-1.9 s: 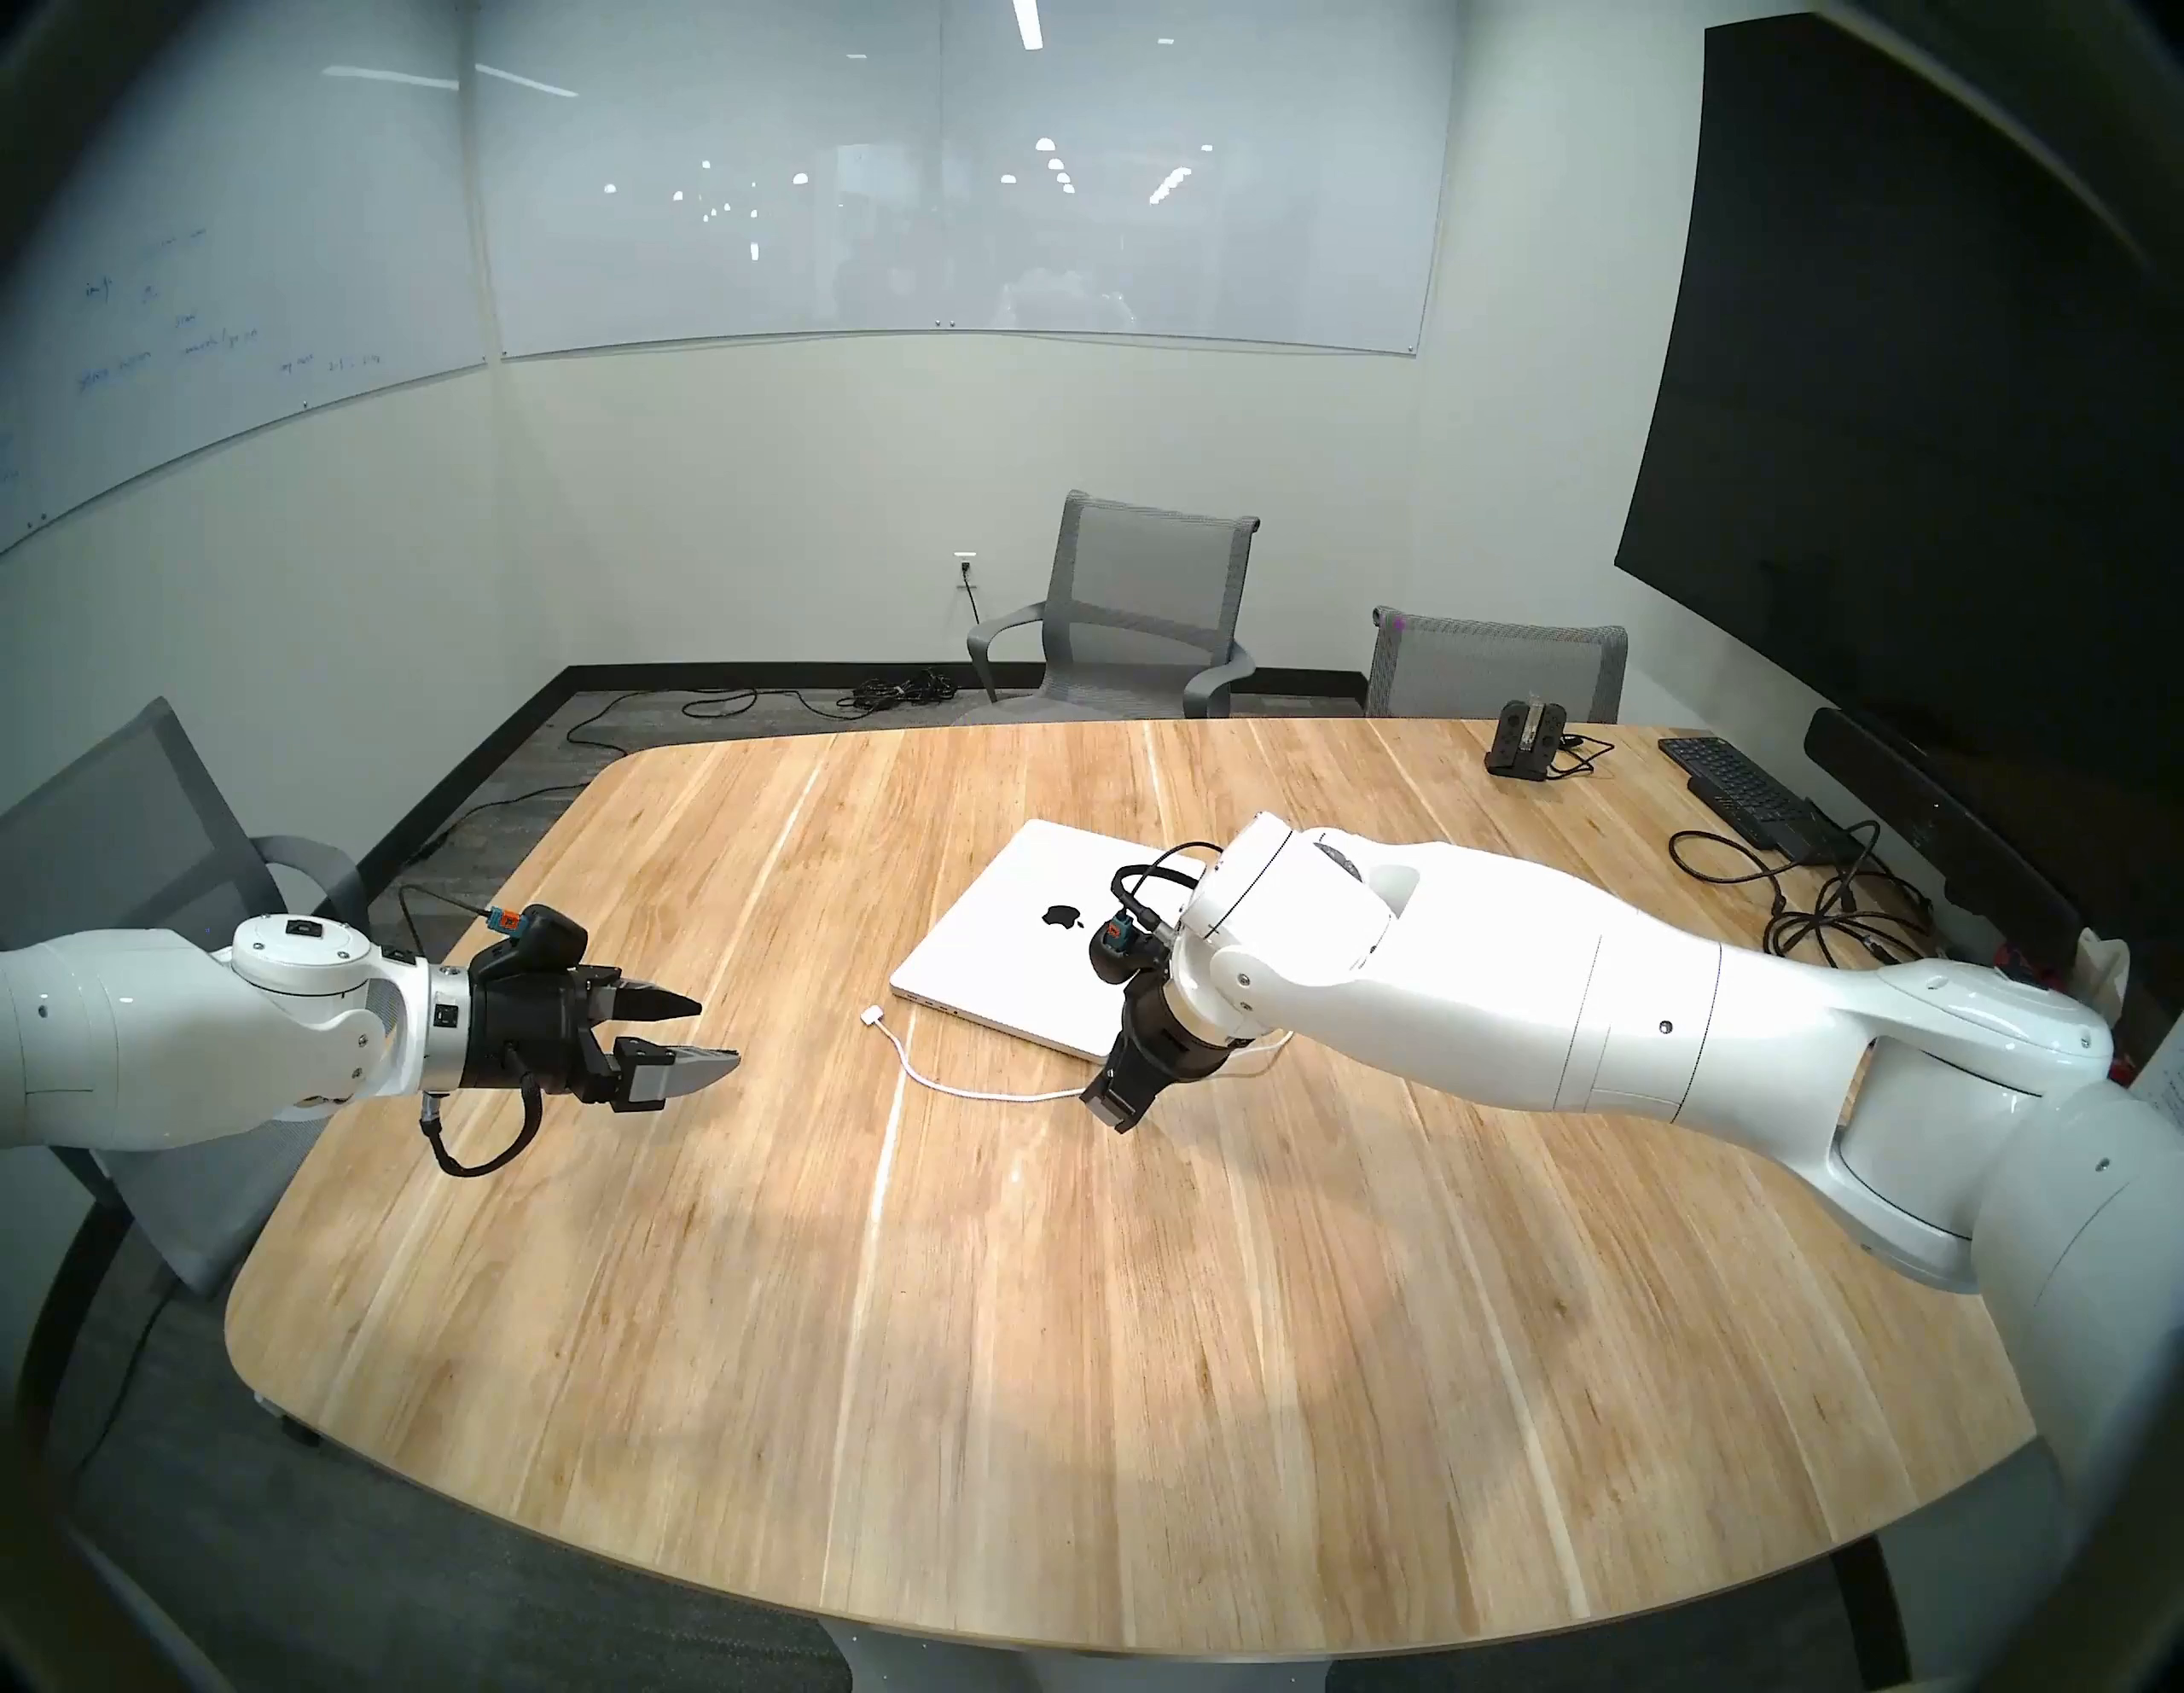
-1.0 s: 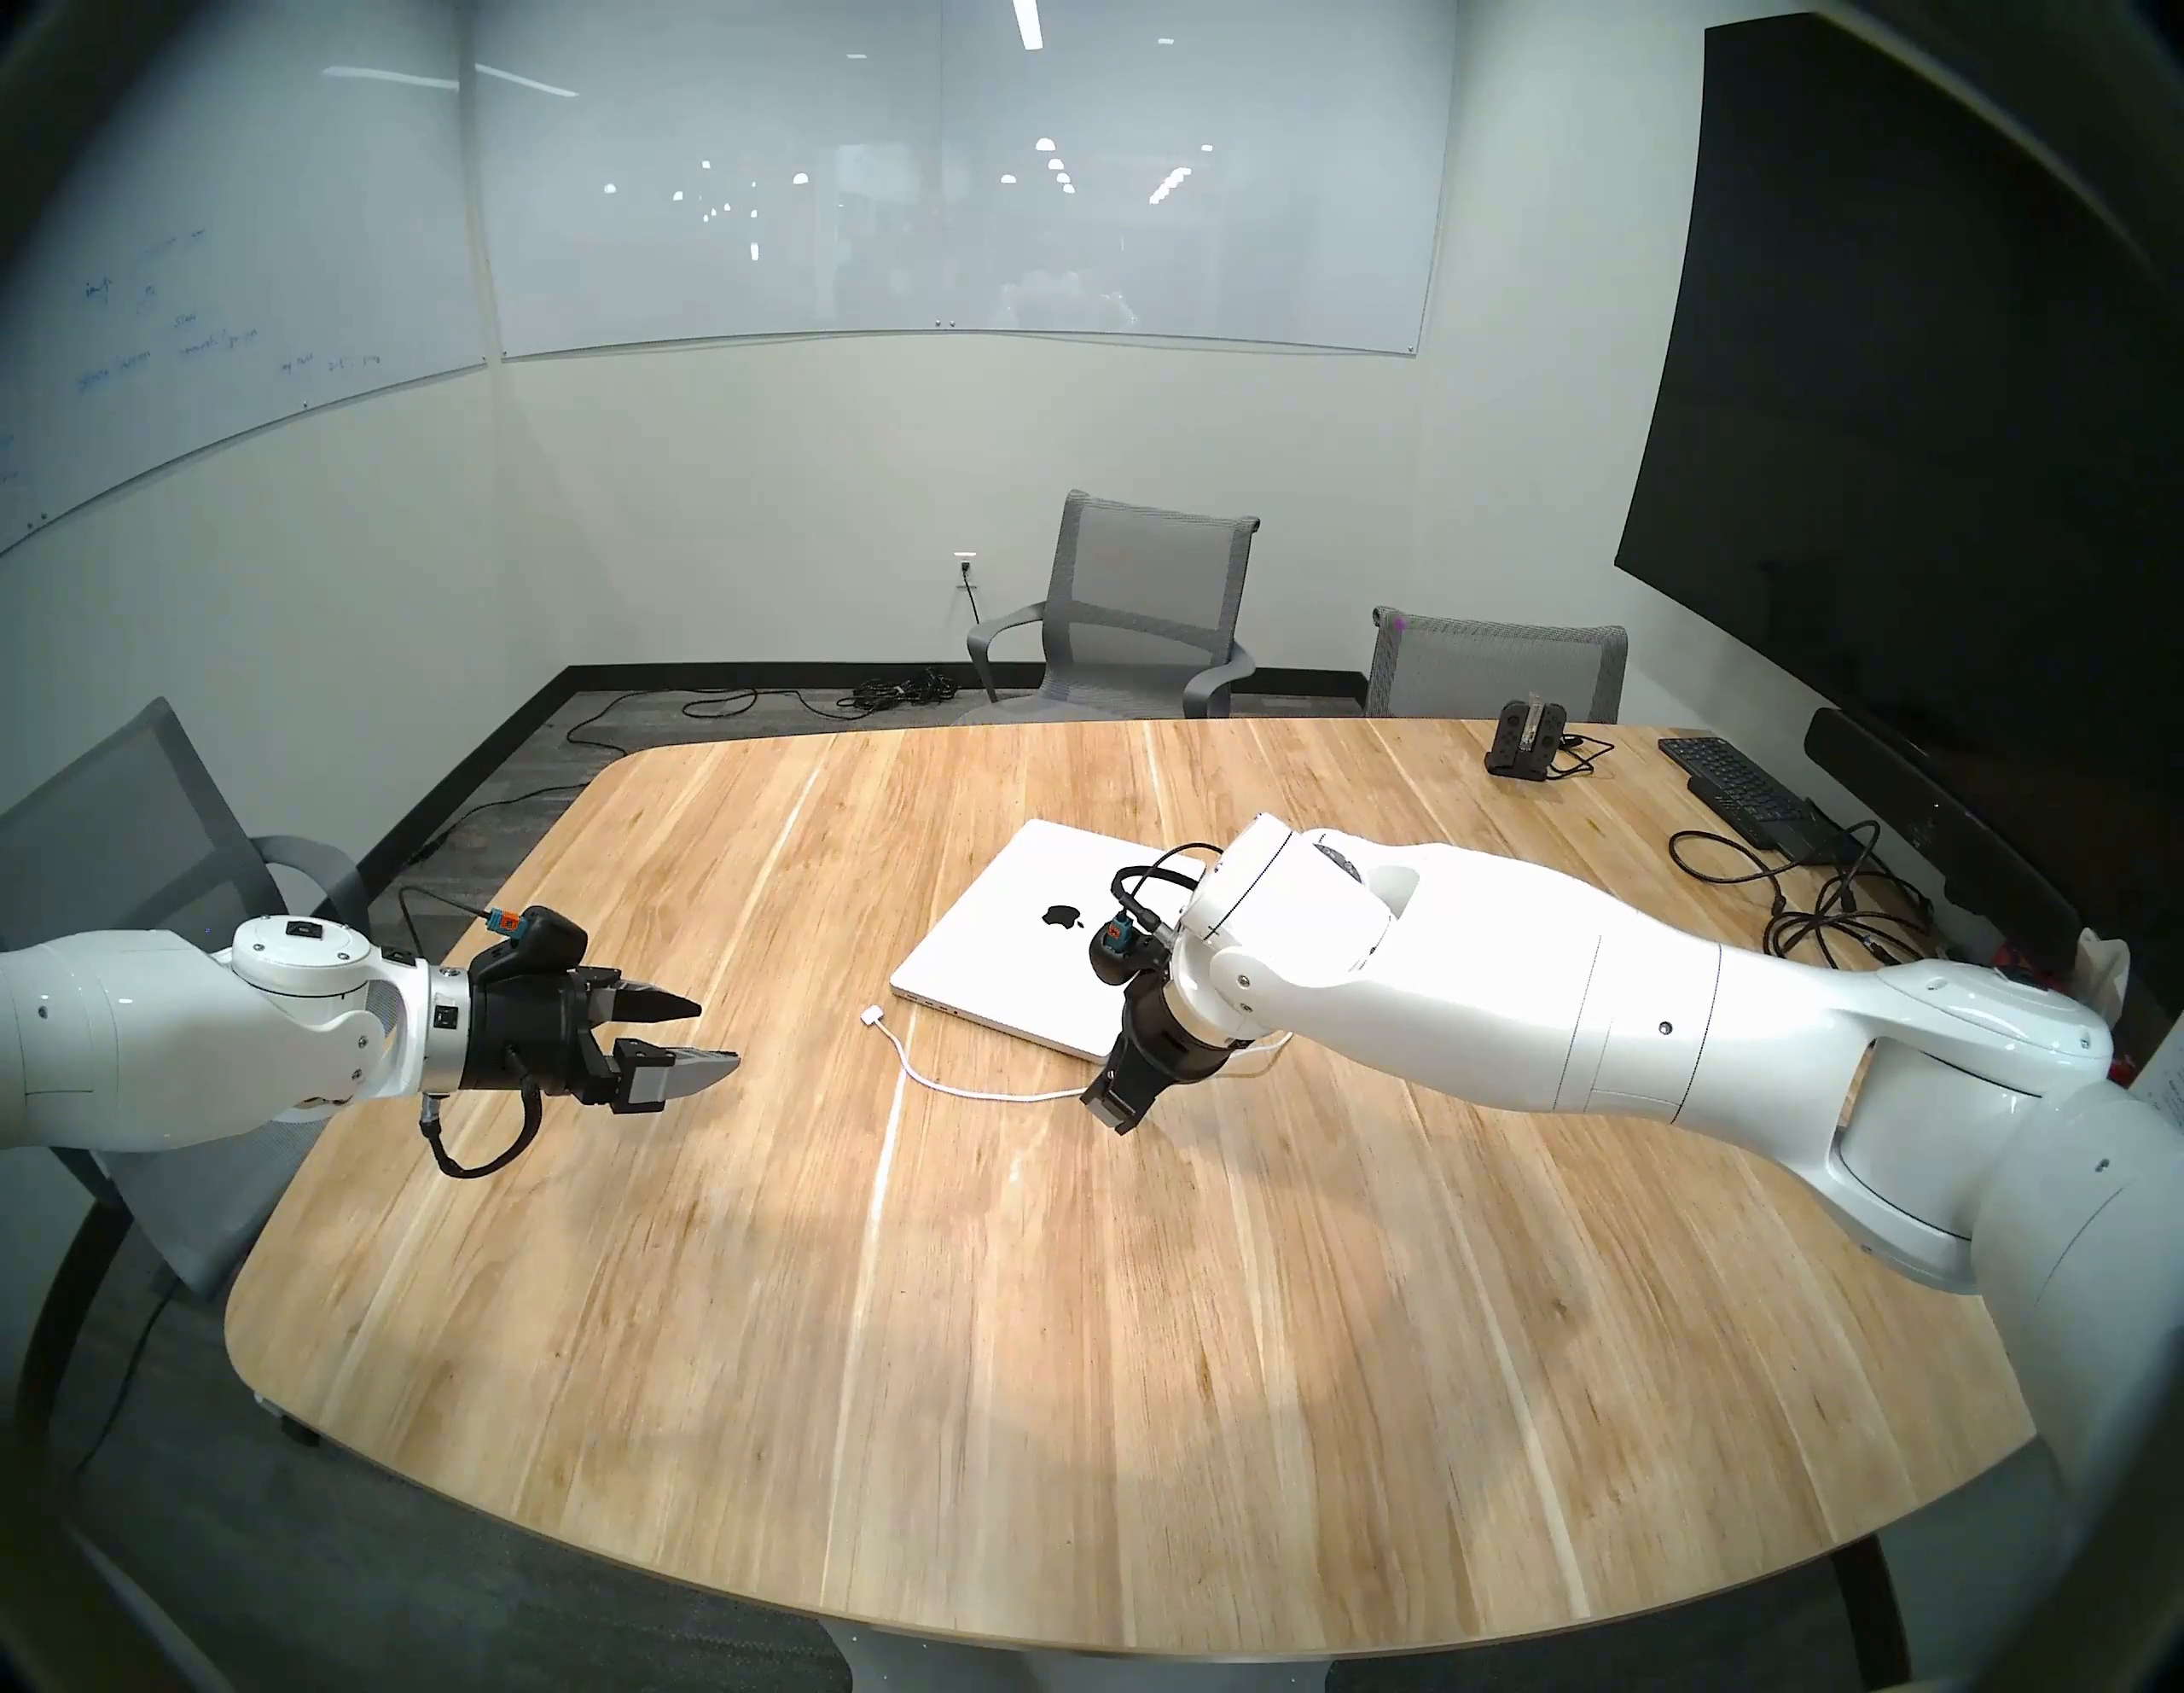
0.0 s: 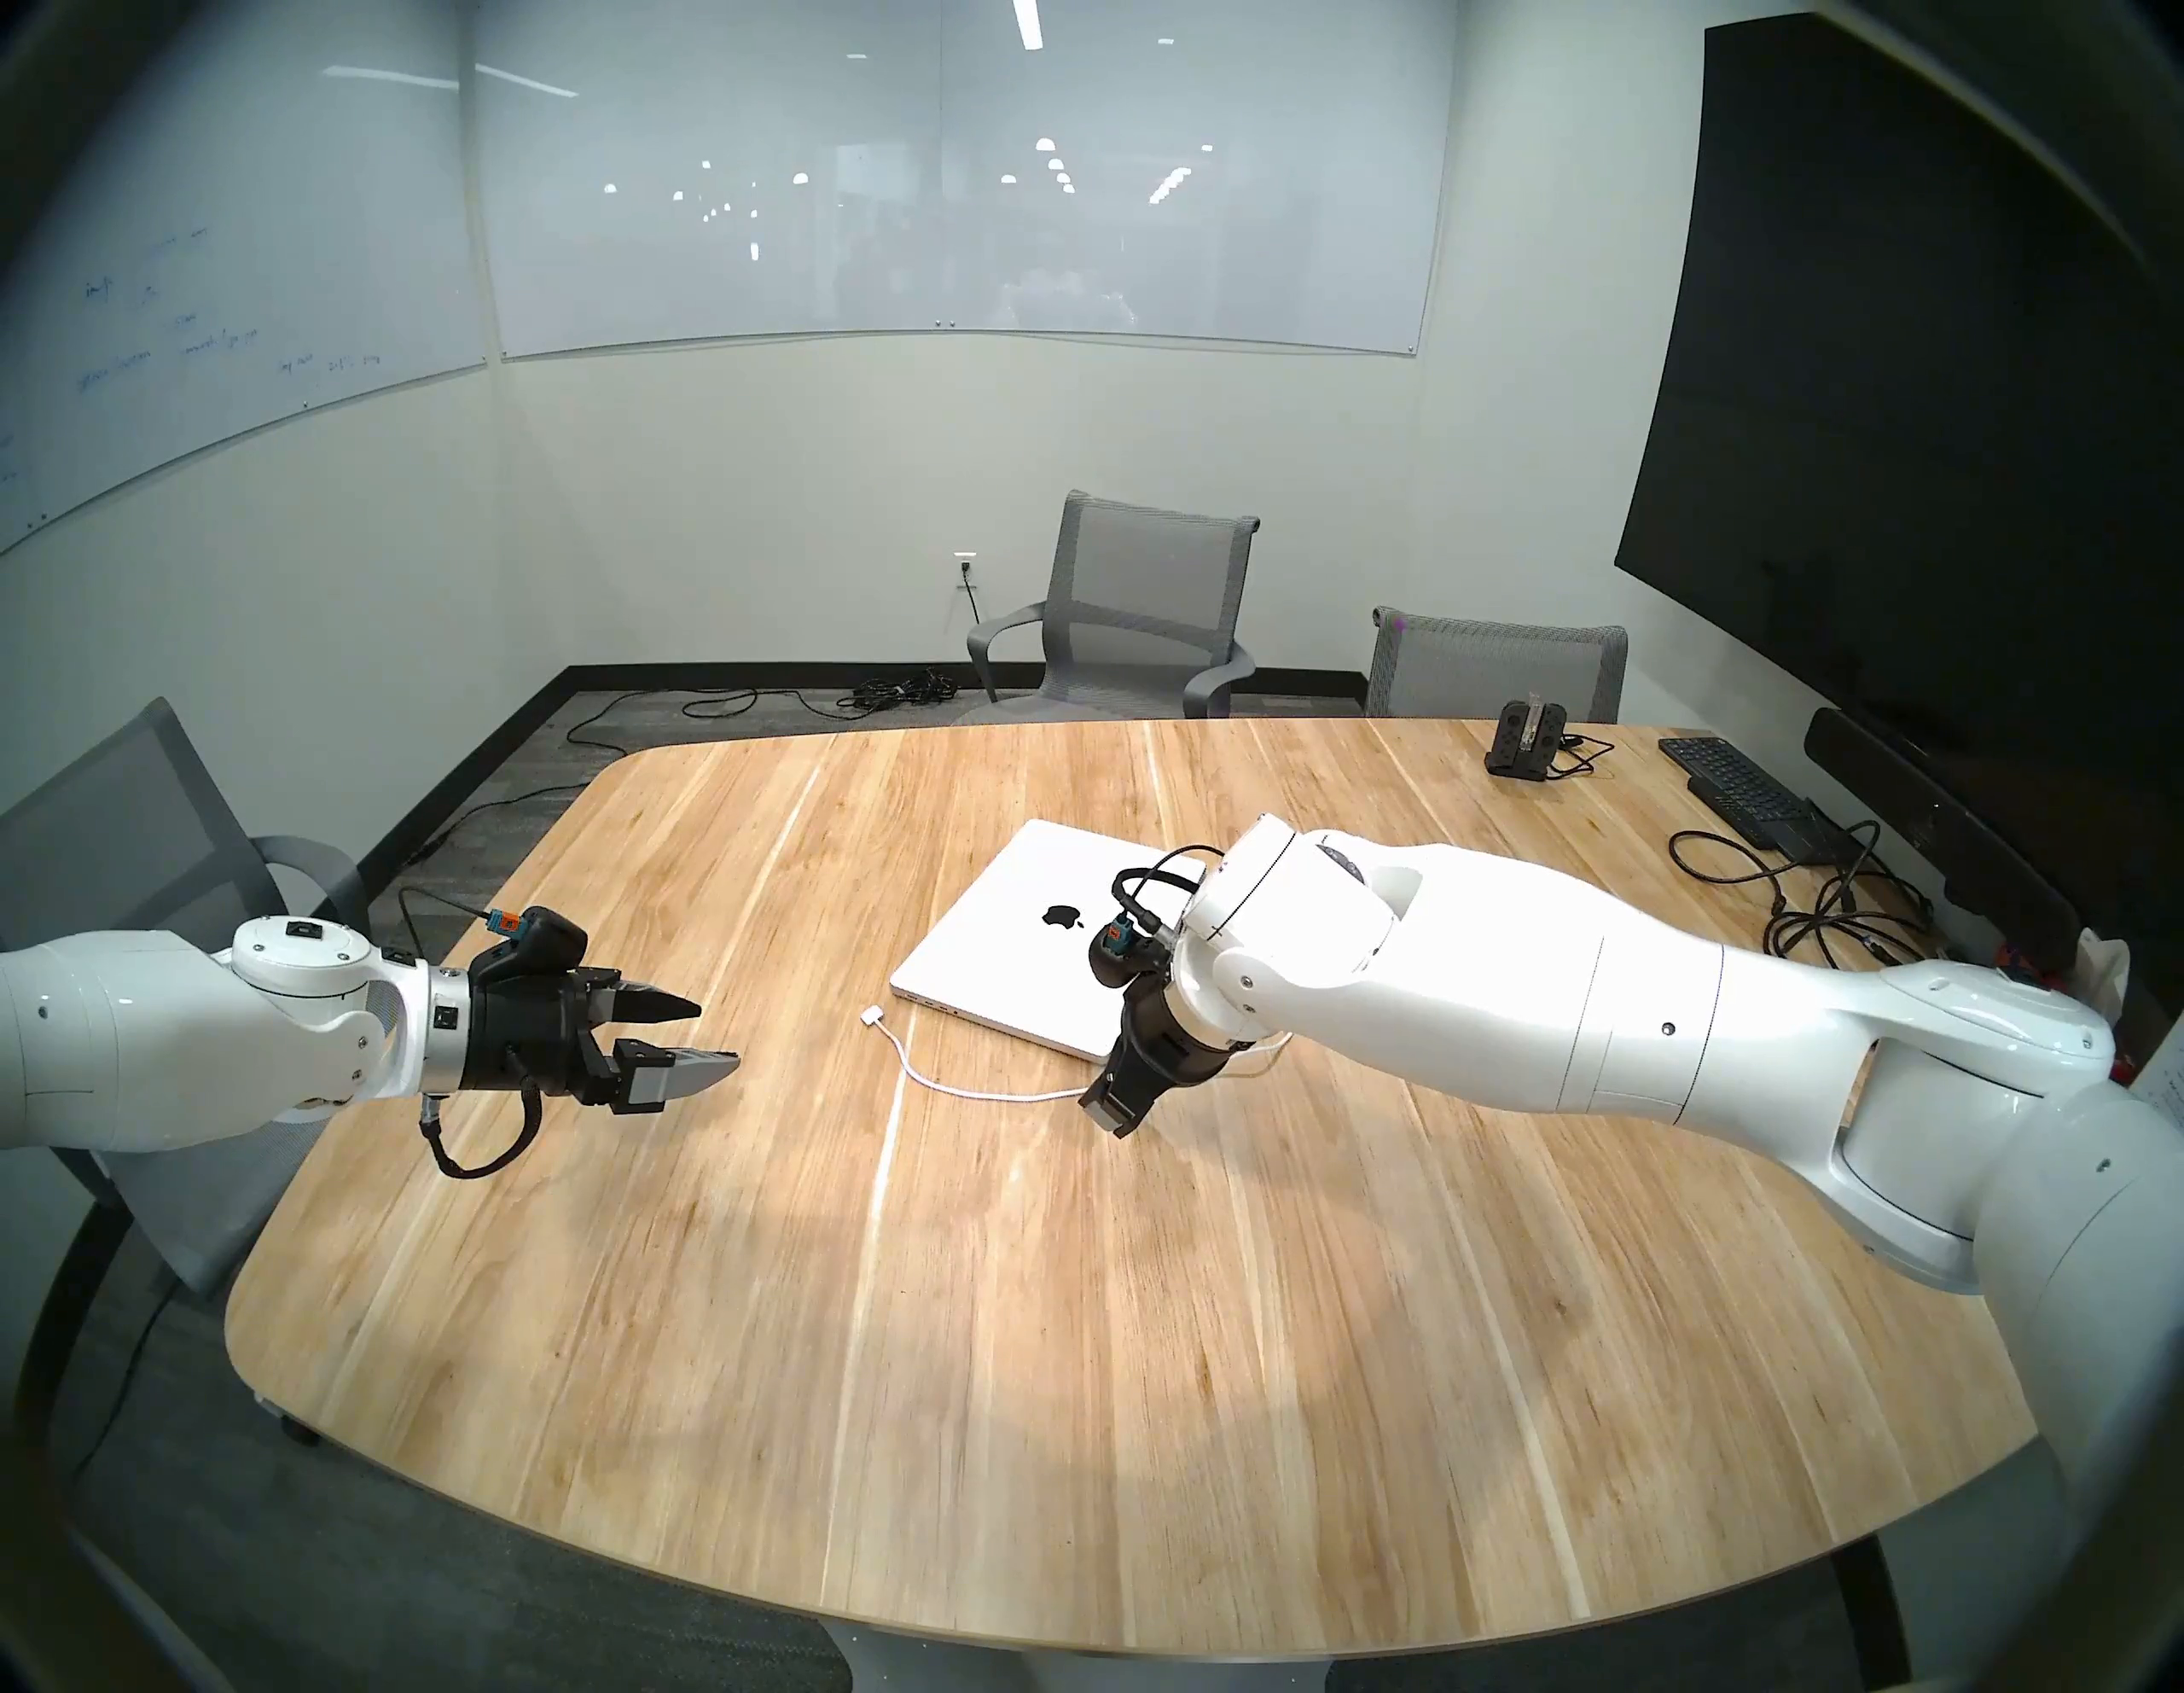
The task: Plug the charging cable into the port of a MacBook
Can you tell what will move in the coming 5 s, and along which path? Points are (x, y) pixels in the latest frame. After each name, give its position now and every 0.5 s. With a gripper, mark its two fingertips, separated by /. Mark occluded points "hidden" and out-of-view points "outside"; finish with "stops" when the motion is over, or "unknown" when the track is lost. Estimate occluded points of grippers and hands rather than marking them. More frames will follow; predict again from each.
robot's right gripper: (1148, 1046)/(1097, 1116) (1148, 1068)/(1107, 1143) (1134, 1060)/(1102, 1139) (1102, 1052)/(1076, 1130) (1096, 1081)/(1078, 1158) (1075, 1071)/(1062, 1146) (1050, 1071)/(1036, 1144) (1044, 1073)/(1029, 1143) (1042, 1073)/(1027, 1143) (1035, 1080)/(1021, 1149) (1033, 1114)/(1029, 1131)

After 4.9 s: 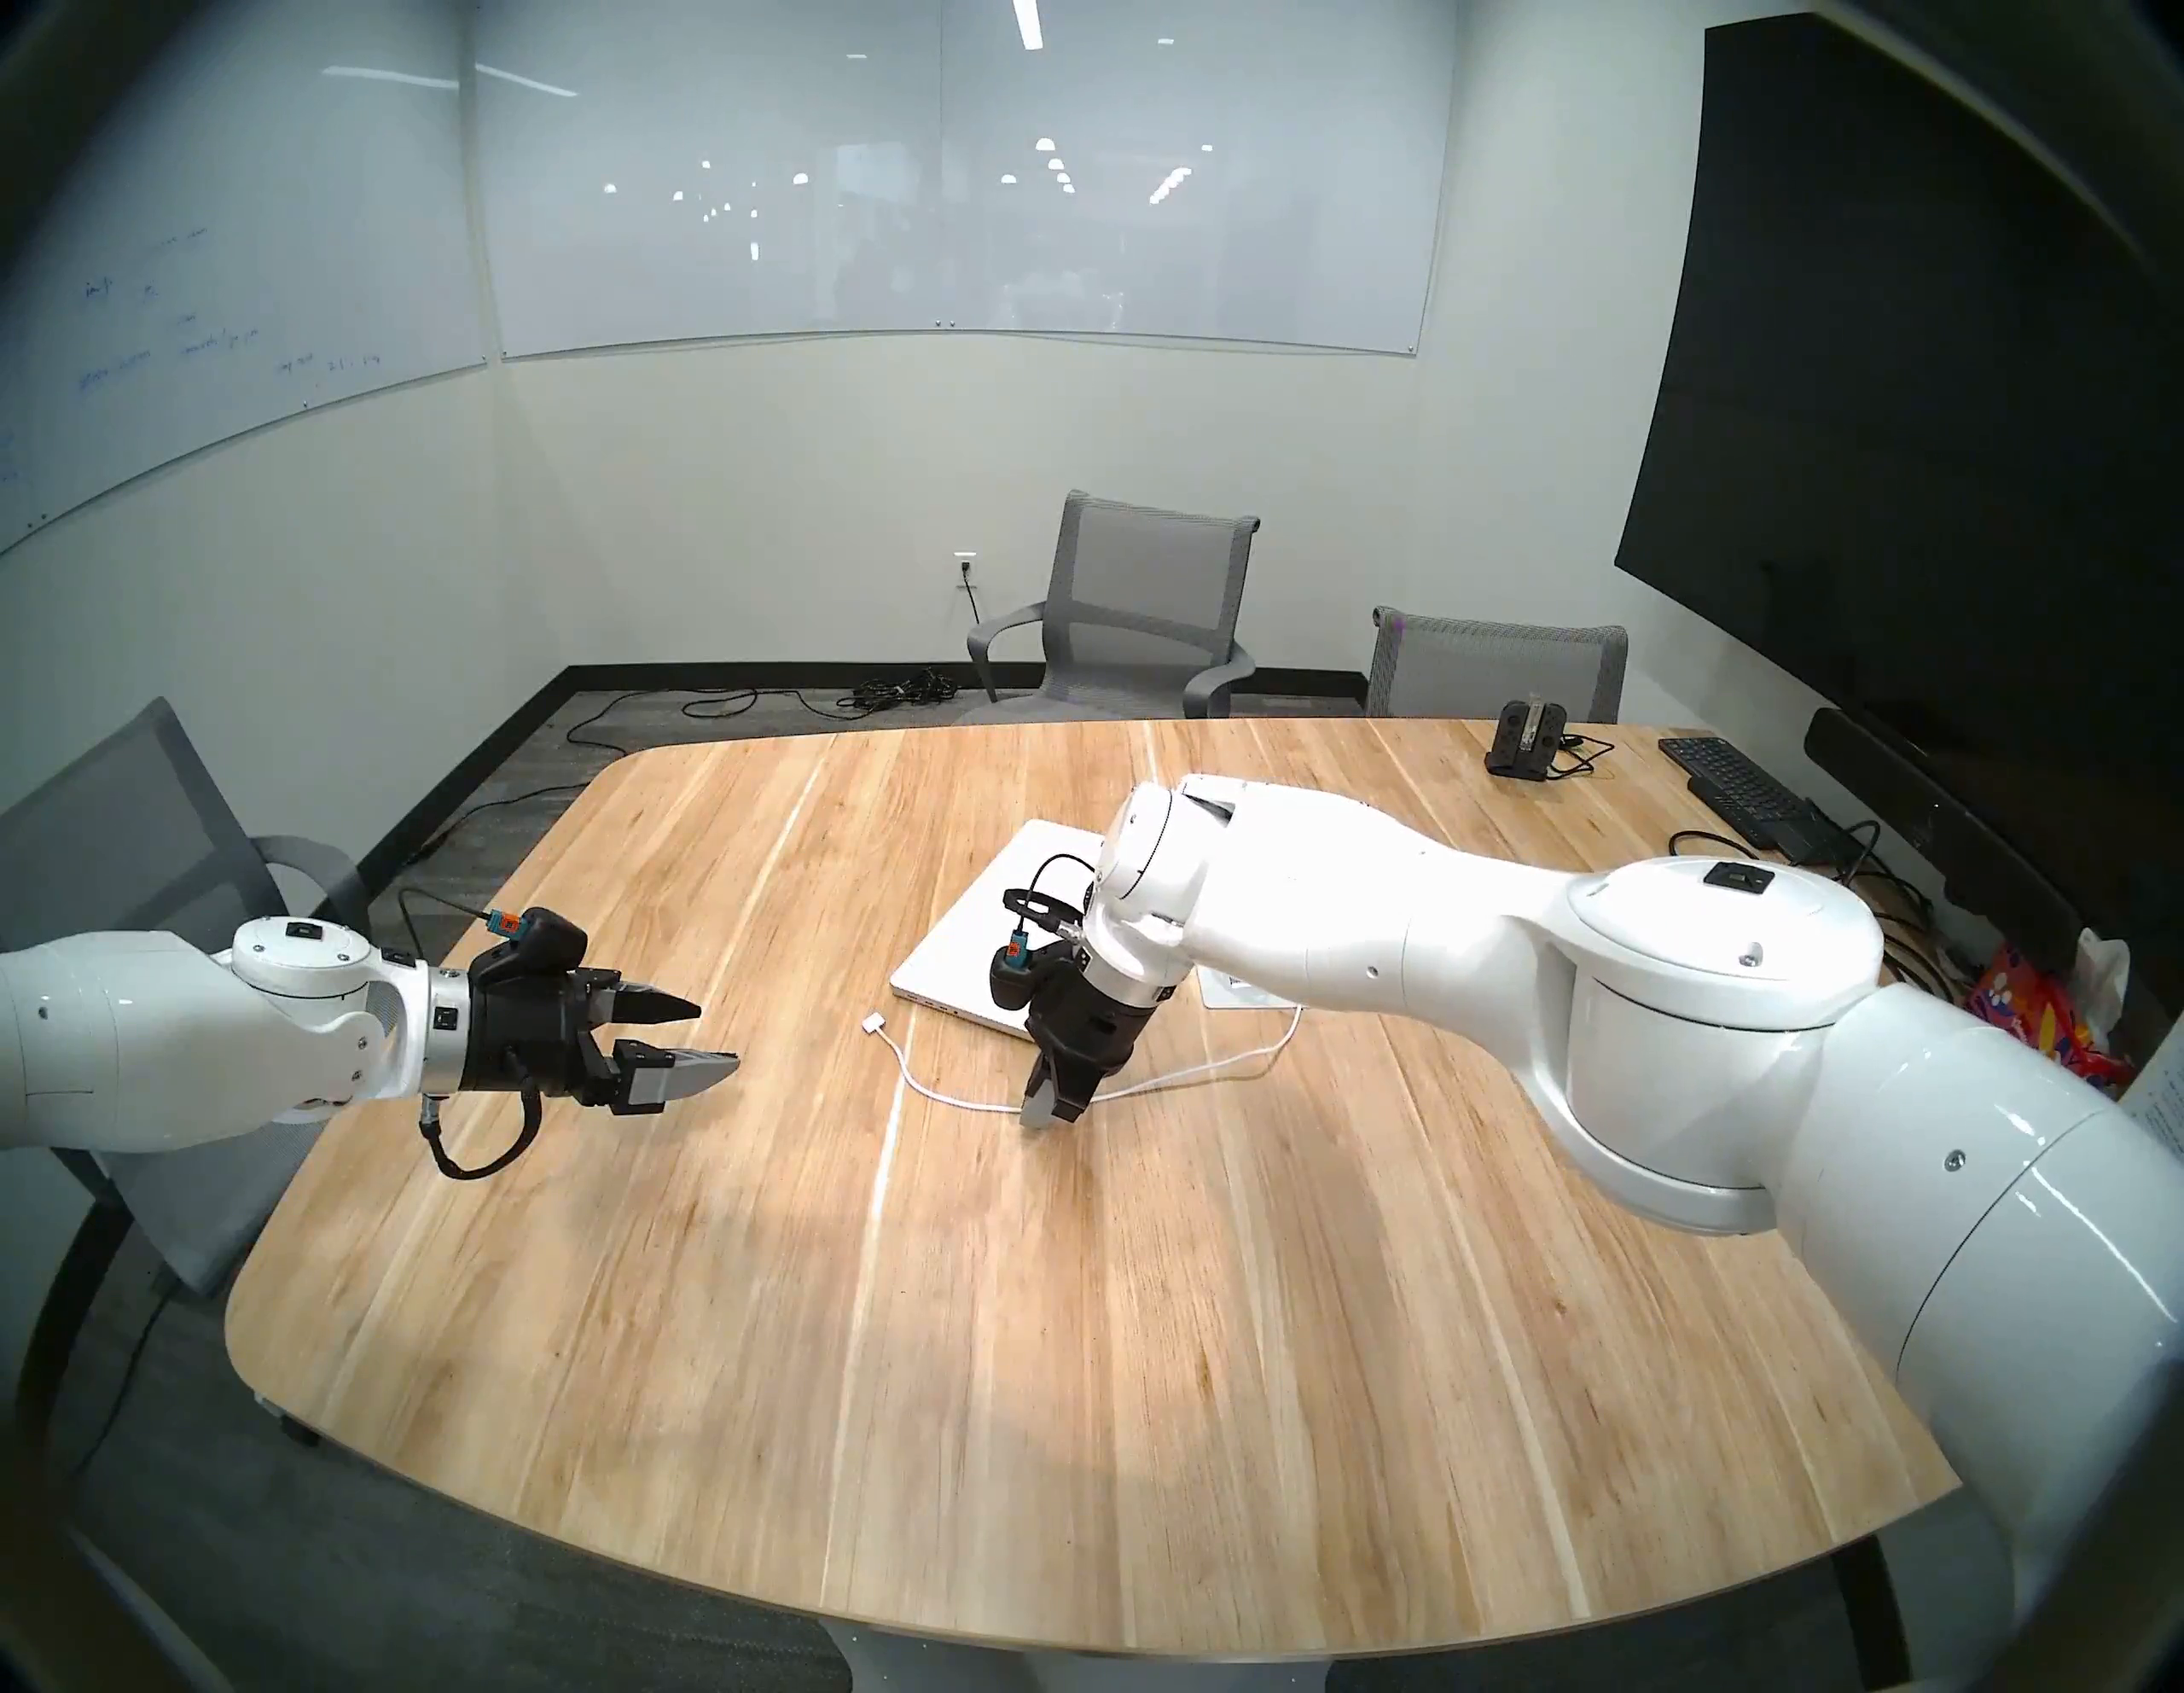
robot's right gripper: (1030, 1112)/(1027, 1130) (1033, 1107)/(1026, 1142) (1044, 1094)/(1036, 1132) (1047, 1082)/(1038, 1120) (1048, 1086)/(1038, 1132) (1046, 1088)/(1038, 1129) (1037, 1103)/(1034, 1121) (1030, 1132)/(1030, 1135) (1050, 1162)/(1050, 1165) (1053, 1170)/(1053, 1173) (1023, 1178)/(1022, 1181)

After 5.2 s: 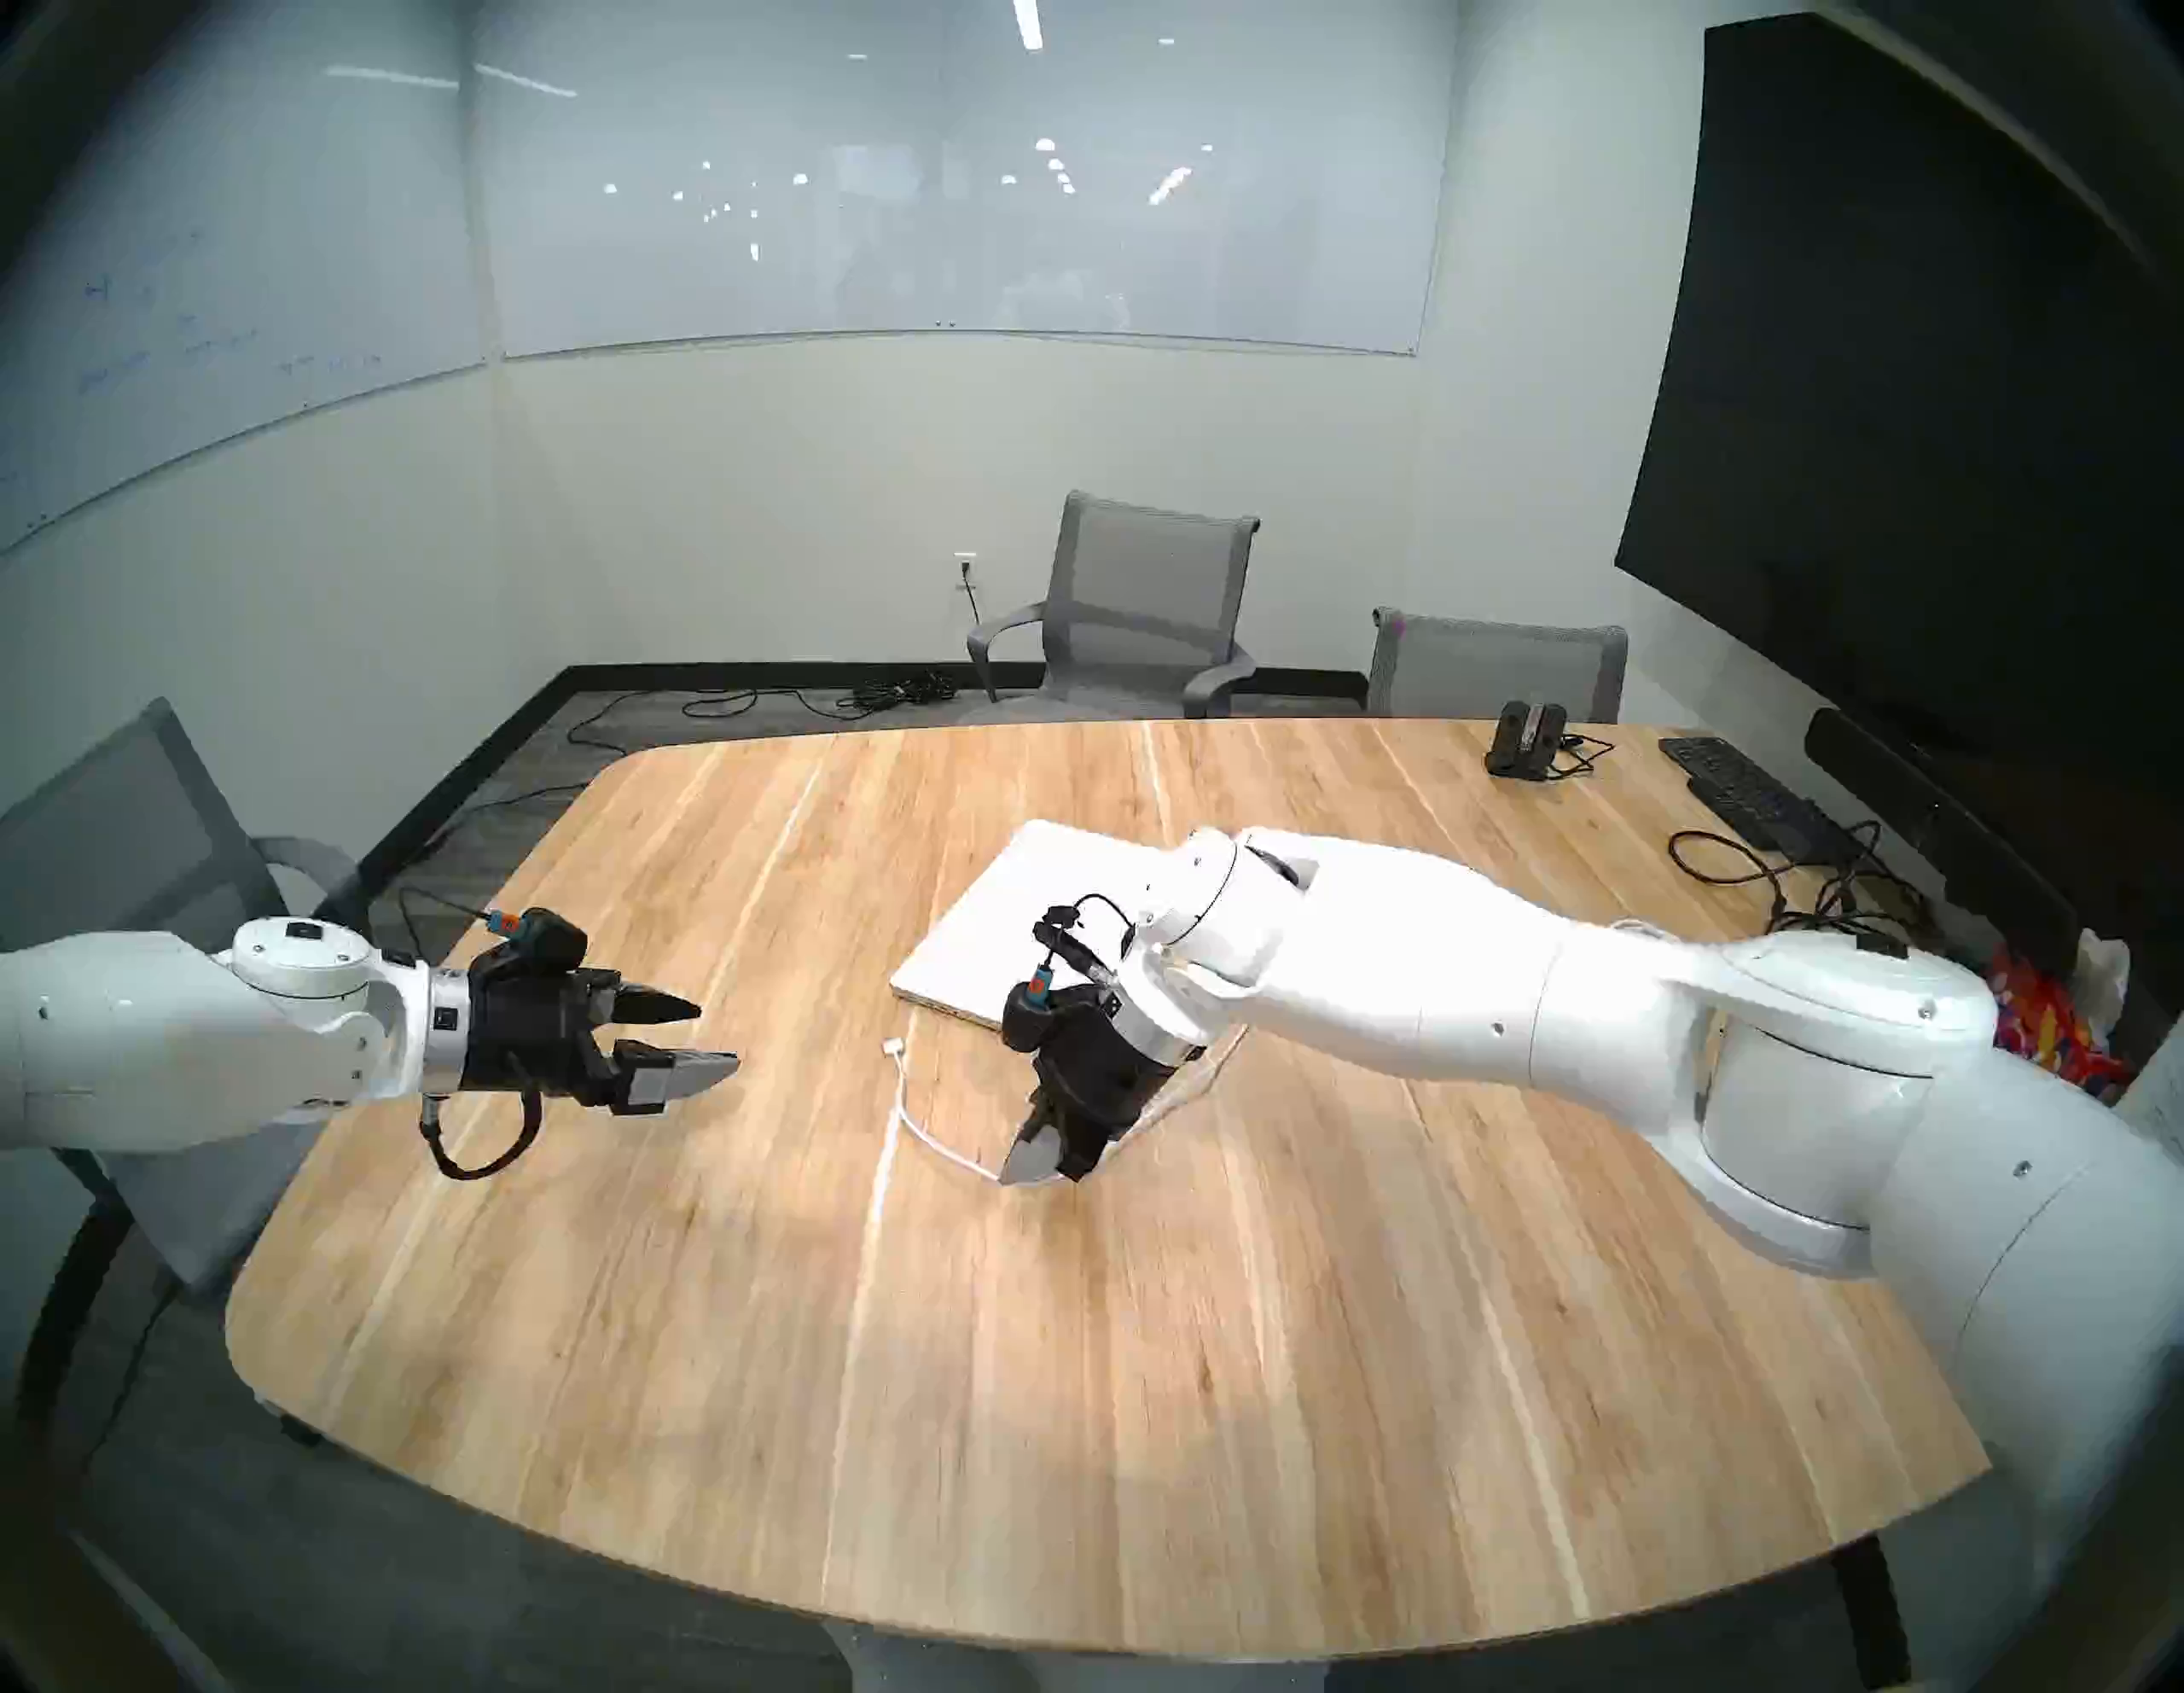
robot's right gripper: (1003, 1174)/(1002, 1176) (964, 1176)/(963, 1178) (919, 1184)/(917, 1187) (919, 1175)/(917, 1177) (925, 1169)/(923, 1171) (924, 1179)/(922, 1181) (936, 1191)/(933, 1193) (930, 1182)/(927, 1184) (926, 1180)/(923, 1181) (920, 1175)/(918, 1177) (924, 1158)/(921, 1160)

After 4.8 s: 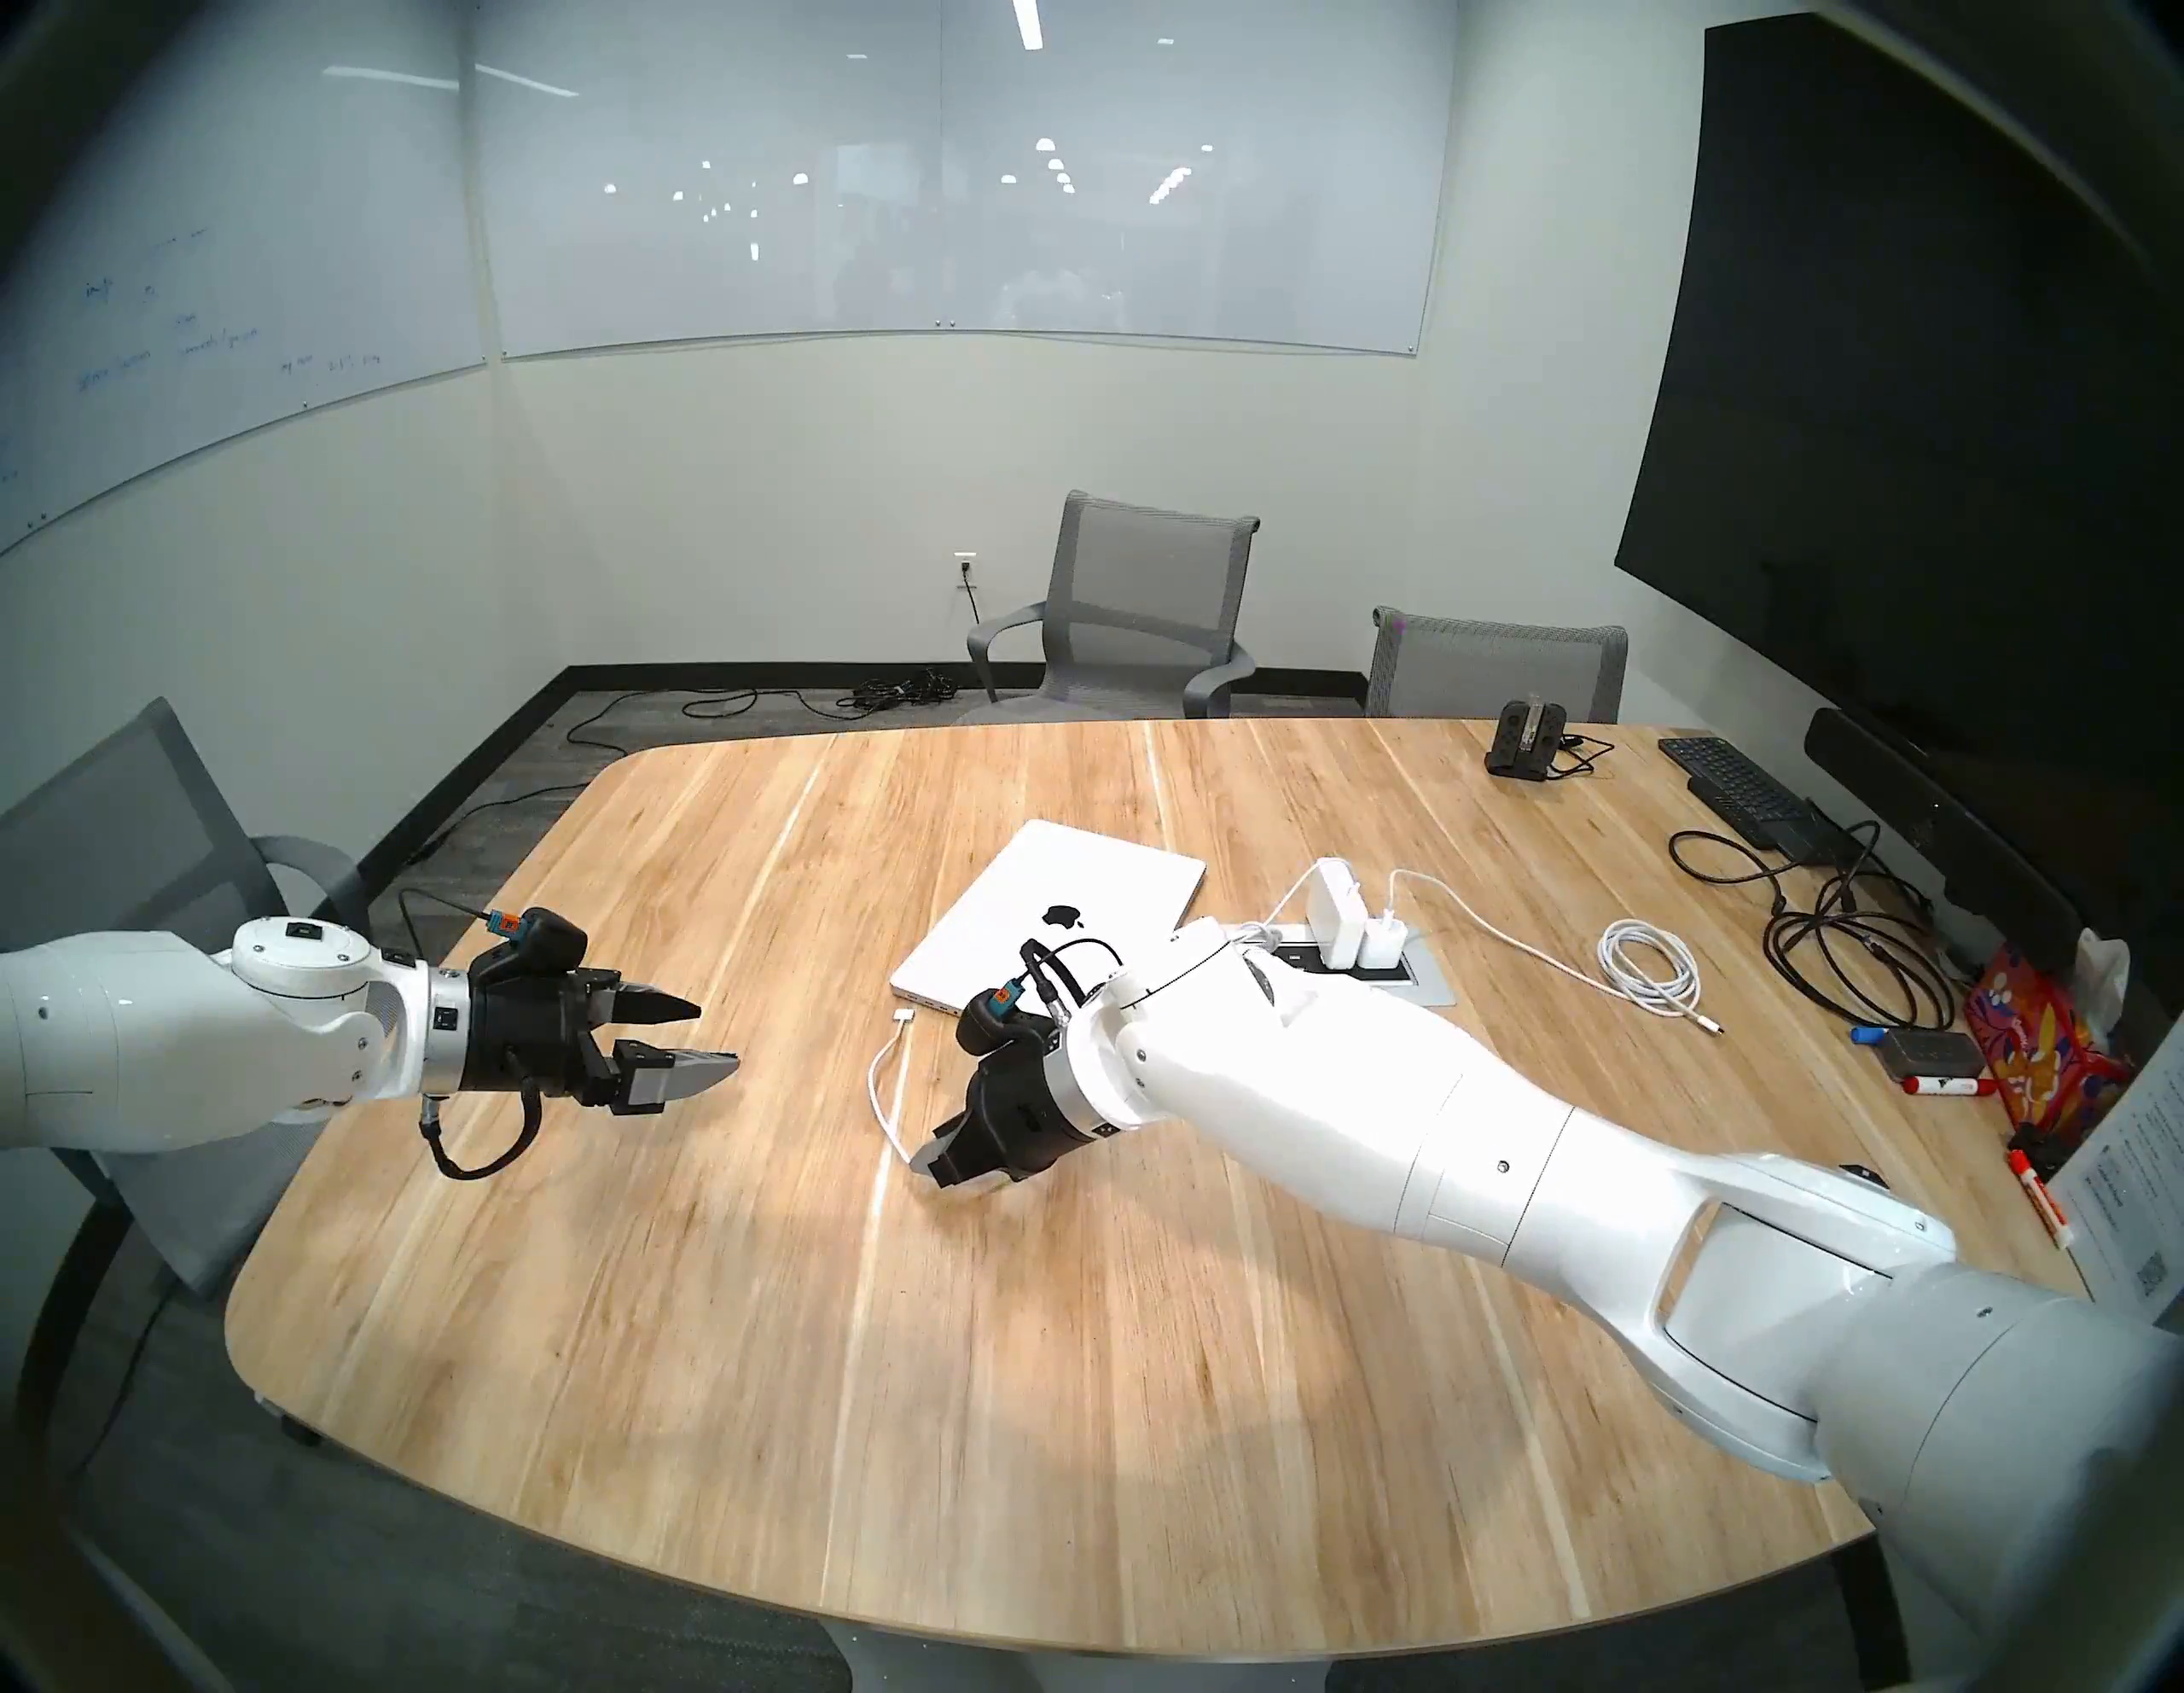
robot's right gripper: (921, 1163)/(918, 1165) (928, 1155)/(925, 1157) (924, 1151)/(922, 1153) (931, 1178)/(929, 1180) (926, 1191)/(924, 1194) (910, 1191)/(907, 1193) (907, 1191)/(905, 1193) stops

